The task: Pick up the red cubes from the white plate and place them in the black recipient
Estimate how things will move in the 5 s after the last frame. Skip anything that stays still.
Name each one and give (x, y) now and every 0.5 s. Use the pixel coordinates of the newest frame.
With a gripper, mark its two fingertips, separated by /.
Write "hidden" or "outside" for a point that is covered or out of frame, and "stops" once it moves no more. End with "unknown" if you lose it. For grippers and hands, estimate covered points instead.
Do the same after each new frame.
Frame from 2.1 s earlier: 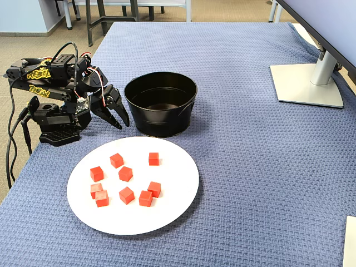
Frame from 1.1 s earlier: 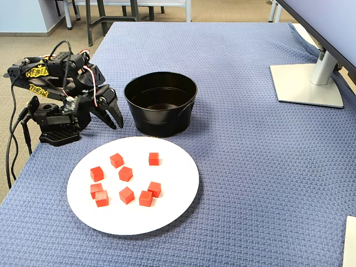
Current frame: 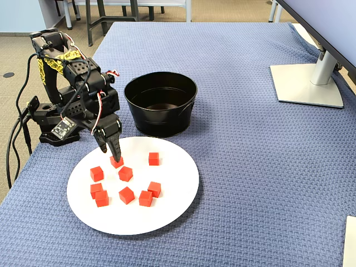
red cube: (116, 161) (116, 161) (116, 161) (115, 161) (138, 131) (161, 102) (177, 108) (181, 107) stops
gripper: (107, 154)/(114, 158) (109, 160)/(116, 165) (115, 158)/(121, 162) (116, 158)/(117, 159) (117, 127)/(118, 128) (152, 85)/(161, 82) (123, 117)/(140, 111) (128, 157)/(142, 148) (118, 169)/(129, 160) (116, 178)/(127, 168) (119, 183)/(127, 176)

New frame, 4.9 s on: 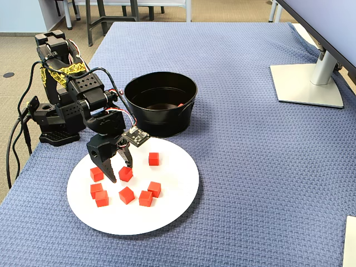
red cube: (126, 174) (123, 176) (130, 156) (143, 121) (155, 85) hidden hidden hidden hidden hidden hidden
red cube: (154, 159) (154, 159) (154, 159) (154, 159) (154, 159) (154, 159) (154, 159) (152, 154) (150, 147) (148, 140) (156, 126)
gripper: (118, 183)/(127, 175) (123, 182)/(124, 181) (123, 186)/(126, 183) (123, 175)/(124, 173) (154, 90)/(156, 88) (161, 95)/(173, 85) (144, 139)/(158, 138) (147, 158)/(159, 157) (151, 163)/(159, 161) (148, 146)/(150, 146) (155, 91)/(161, 88)

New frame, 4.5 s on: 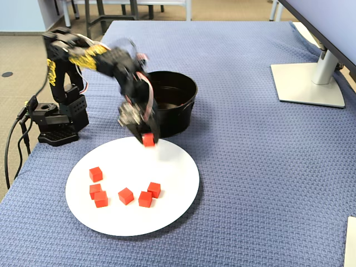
red cube: (148, 140) (156, 126) (164, 113) (169, 105) stops
red cube: (97, 174) (97, 174) (97, 174) (97, 174) (96, 174) (96, 176) (120, 139) hidden hidden (143, 111) (143, 111)
gripper: (148, 146)/(150, 146) (155, 91)/(161, 88) (131, 128)/(147, 123) (100, 165)/(114, 160) (89, 176)/(101, 169) (92, 184)/(96, 182) (117, 149)/(119, 148) (140, 97)/(155, 87) (113, 152)/(127, 147) (102, 175)/(114, 172) (90, 189)/(101, 185)

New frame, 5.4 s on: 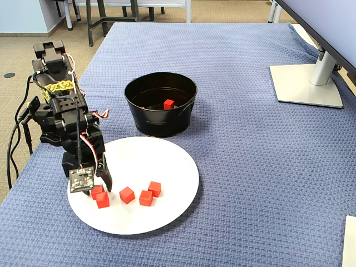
red cube: (98, 192) (98, 181) hidden (166, 108) stops
red cube: (103, 200) (103, 200) (103, 200) (103, 200) (103, 200) (103, 200) (103, 200) (103, 200) (99, 200) (112, 158) (142, 117)
gripper: (91, 196)/(102, 194) (93, 190)/(95, 190) (131, 107)/(132, 106) (135, 115)/(160, 101) (122, 153)/(141, 146) (96, 181)/(115, 172) (88, 199)/(108, 192) (91, 202)/(107, 198) (94, 204)/(99, 204) (102, 176)/(104, 175) (141, 92)/(143, 91)

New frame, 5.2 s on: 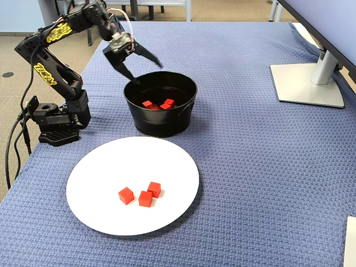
red cube: (127, 195) (127, 195) (127, 195) (127, 195) (127, 195) (125, 196) (120, 193) (131, 150) (159, 103) (152, 103) (151, 103)
gripper: (143, 85)/(156, 76) (132, 136)/(159, 120) (124, 159)/(150, 149) (116, 177)/(139, 167) (113, 198)/(132, 188) (114, 206)/(131, 196) (119, 206)/(121, 205) (125, 153)/(127, 152) (153, 85)/(168, 73) (140, 141)/(160, 128) (128, 185)/(144, 176)

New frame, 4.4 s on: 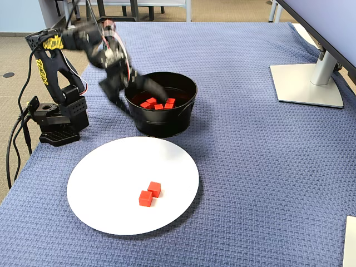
red cube: (146, 199) (146, 199) (146, 199) (145, 200) (143, 203) (142, 206) (138, 211) (137, 210) (136, 146) (148, 99) (149, 110)
gripper: (143, 124)/(165, 110) (131, 181)/(147, 171) (126, 197)/(140, 188) (131, 207)/(143, 198) (133, 213)/(144, 206) (133, 216)/(143, 209) (134, 218)/(141, 214) (137, 220)/(139, 219) (130, 147)/(132, 146) (144, 95)/(153, 89) (141, 147)/(162, 134)

